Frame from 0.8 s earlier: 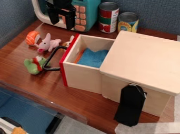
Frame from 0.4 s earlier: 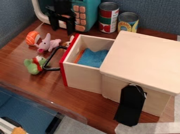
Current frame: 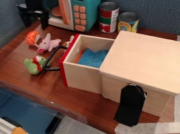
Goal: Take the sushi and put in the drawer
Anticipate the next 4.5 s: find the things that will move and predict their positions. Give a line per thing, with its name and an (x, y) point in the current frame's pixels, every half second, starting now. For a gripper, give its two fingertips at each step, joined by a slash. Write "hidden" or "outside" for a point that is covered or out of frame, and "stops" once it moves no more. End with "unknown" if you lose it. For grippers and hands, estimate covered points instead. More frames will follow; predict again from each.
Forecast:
orange salmon sushi toy: (33, 38) (32, 38) (33, 35) (46, 15) (75, 23) (104, 40) (107, 37) (88, 37) (89, 47) (92, 58)
black robot gripper: (28, 27)/(44, 29) (24, 38)/(40, 40) (26, 38)/(40, 39) (40, 19)/(54, 21) (69, 26)/(83, 31) (97, 41)/(111, 48) (100, 39)/(114, 46) (81, 40)/(97, 45) (81, 49)/(97, 55) (84, 56)/(100, 61)

